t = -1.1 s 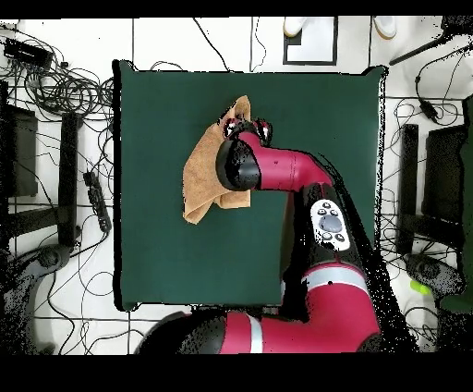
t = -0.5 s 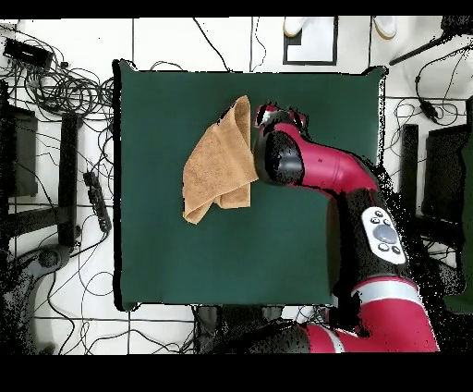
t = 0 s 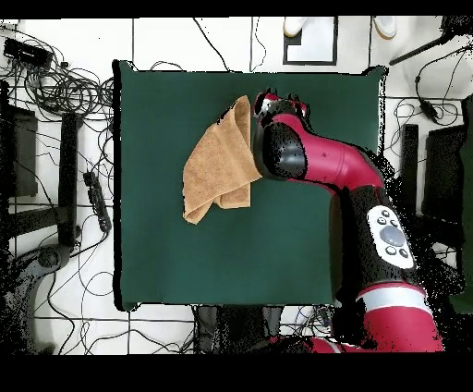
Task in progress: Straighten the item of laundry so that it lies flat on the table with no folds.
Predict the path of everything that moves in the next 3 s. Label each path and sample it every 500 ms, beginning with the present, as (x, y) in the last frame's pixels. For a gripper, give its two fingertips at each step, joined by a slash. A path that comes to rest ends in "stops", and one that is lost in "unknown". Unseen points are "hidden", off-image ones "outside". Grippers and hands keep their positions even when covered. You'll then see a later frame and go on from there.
gripper: (271, 87)/(287, 92) (224, 70)/(241, 74) (198, 62)/(215, 66) (236, 64)/(252, 69) (249, 69)/(265, 74) (224, 82)/(240, 86) (225, 88)/(240, 92)

